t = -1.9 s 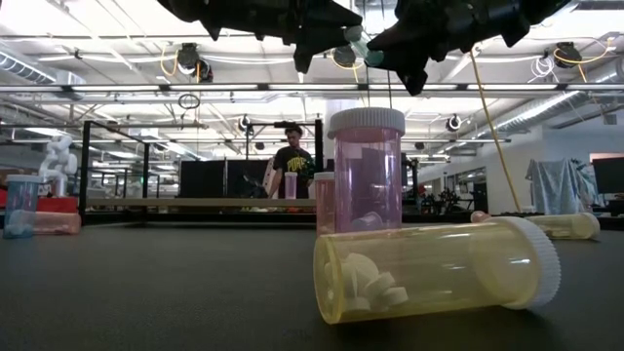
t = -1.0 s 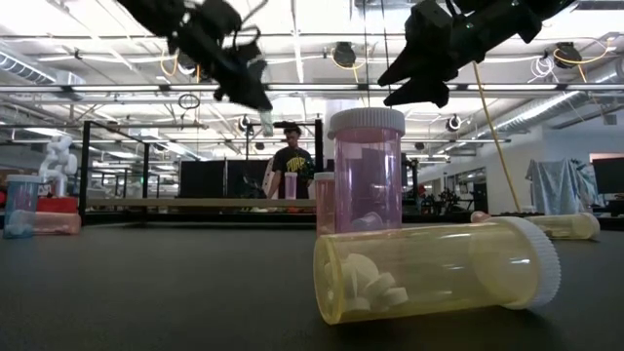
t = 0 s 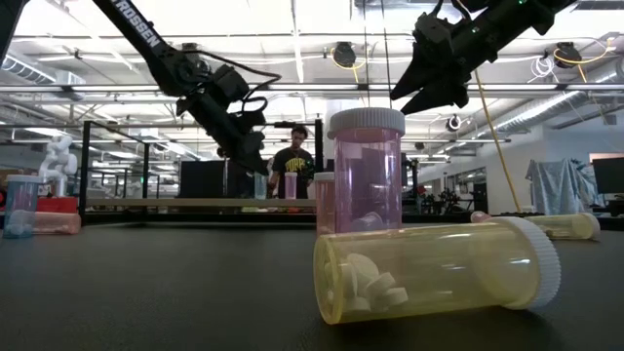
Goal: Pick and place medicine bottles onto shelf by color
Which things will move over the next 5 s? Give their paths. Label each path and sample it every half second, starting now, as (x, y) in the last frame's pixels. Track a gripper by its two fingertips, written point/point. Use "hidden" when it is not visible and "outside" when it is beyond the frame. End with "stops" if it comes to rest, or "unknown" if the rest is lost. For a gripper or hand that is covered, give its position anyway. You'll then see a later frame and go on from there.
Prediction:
left gripper: (268, 174)/(258, 174) (272, 177)/(255, 174) (274, 164)/(256, 163) (280, 100)/(269, 108) (310, 24)/(299, 48) (328, 1)/(320, 30) (328, 0)/(322, 23) (302, 20)/(302, 39) (277, 41)/(282, 56) (266, 66)/(262, 72) (268, 88)/(256, 93)
right gripper: (390, 97)/(400, 112) (389, 96)/(399, 112) (390, 92)/(401, 108) (413, 85)/(428, 107) (513, 149)/(501, 132) (566, 190)/(537, 176) (573, 213)/(544, 216) (560, 219)/(535, 220) (546, 226)/(527, 224) (490, 119)/(483, 124) (487, 176)/(459, 170)

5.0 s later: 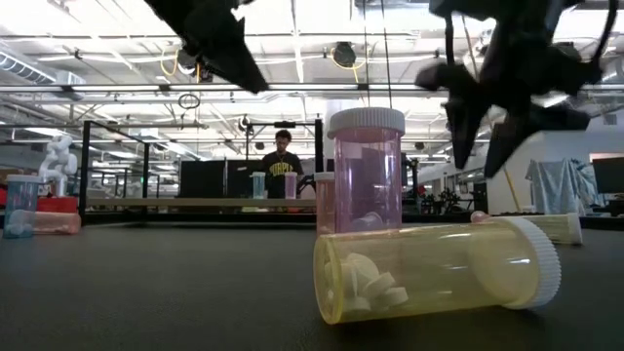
yellow pill bottle: (537, 228) (537, 228) (545, 228) (564, 229) (442, 123) hidden hidden hidden hidden (330, 0) (330, 1)
left gripper: (268, 88)/(256, 93) (255, 102)/(248, 108) (258, 101)/(248, 108) (257, 100)/(247, 107) (287, 35)/(281, 41) outside outside outside outside outside outside
right gripper: (487, 176)/(459, 170) (547, 212)/(525, 203) (537, 233)/(522, 227) (539, 235)/(563, 222) (431, 124)/(448, 129) (383, 32)/(395, 37) outside outside outside (329, 0)/(331, 0) (329, 0)/(331, 0)

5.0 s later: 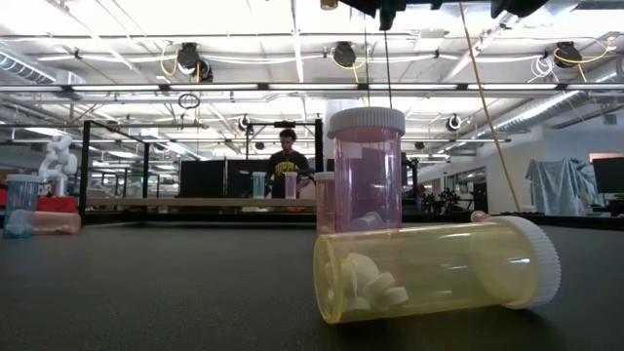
yellow pill bottle: (330, 1) (330, 2) (337, 2) (342, 2) hidden hidden hidden (226, 178) (227, 181) stops
right gripper: (329, 0)/(331, 0) (327, 0)/(331, 0) (335, 0)/(340, 2) (348, 1)/(353, 12) (362, 13)/(368, 35) (372, 38)/(379, 56) (381, 64)/(389, 77) (386, 79)/(396, 90) stops

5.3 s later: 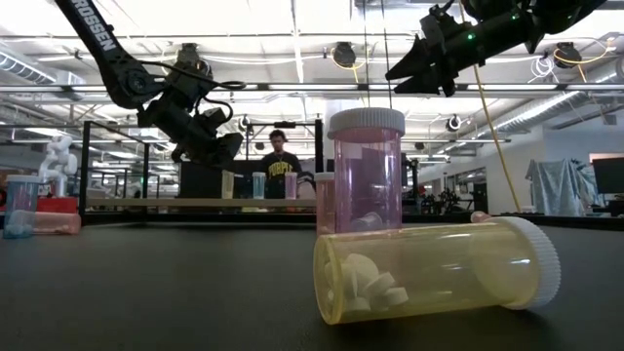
left gripper: (237, 173)/(221, 171) (252, 126)/(235, 128) (266, 80)/(249, 84) (268, 55)/(250, 63) (250, 63)/(233, 76) (217, 68)/(201, 85) (139, 54)/(132, 77) (140, 26)/(135, 58) (160, 46)/(153, 76) (182, 63)/(174, 91) (216, 68)/(207, 93)
right gripper: (385, 77)/(394, 91) (397, 74)/(406, 88) (409, 70)/(418, 86) (417, 67)/(425, 85) (418, 63)/(424, 85) (410, 49)/(416, 75) (374, 25)/(387, 51) (384, 98)/(400, 121) (379, 139)/(394, 154) (370, 176)/(385, 184) (346, 192)/(360, 196)

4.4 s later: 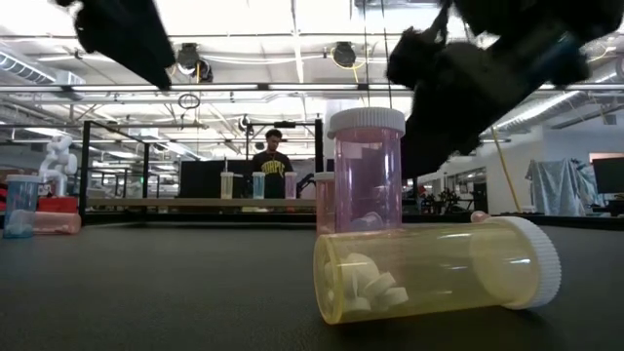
light red pill bottle: (329, 206) (329, 206) (329, 206) (315, 149) (332, 71) (342, 64) (350, 76) (349, 74) stops
left gripper: (175, 61)/(168, 91) (209, 67)/(200, 93) (243, 73)/(233, 94) (283, 39)/(277, 68) (327, 20)/(320, 36) (350, 29)/(337, 45) (368, 44)/(348, 65) (368, 40)/(348, 62) (368, 36)/(347, 59) (369, 33)/(349, 55) (366, 39)/(348, 58)
right gripper: (375, 173)/(390, 181) (351, 189)/(365, 194) (326, 206)/(340, 206) (313, 146)/(326, 153) (329, 71)/(338, 81) (340, 63)/(348, 76) (348, 73)/(357, 88) (347, 70)/(356, 86) stops

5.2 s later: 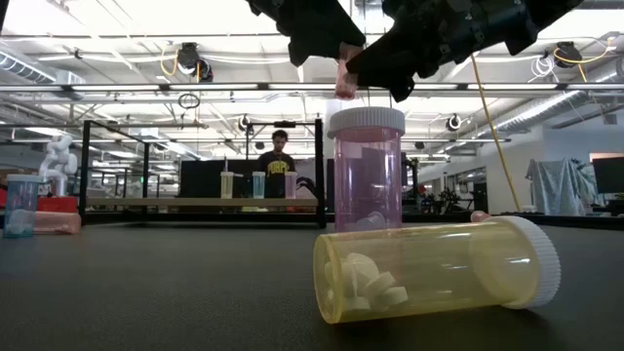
light red pill bottle: (348, 71) (347, 72) (288, 61) (240, 119) (200, 167) (193, 174) (185, 181) (179, 185) stops
left gripper: (366, 41)/(347, 59) (363, 44)/(344, 60) (299, 43)/(286, 49) (251, 104)/(236, 107) (210, 154)/(195, 155) (204, 161)/(187, 161) (197, 168)/(179, 167) (195, 165)/(175, 164) (199, 147)/(177, 148) (208, 127)/(185, 130) (239, 98)/(219, 104)
right gripper: (345, 66)/(355, 83) (354, 74)/(355, 89) (364, 68)/(369, 92) (366, 83)/(376, 101) (369, 96)/(382, 109) (370, 97)/(384, 110) (371, 99)/(385, 110) (372, 96)/(386, 108) (373, 88)/(385, 103) (381, 87)/(391, 104) (412, 117)/(427, 131)

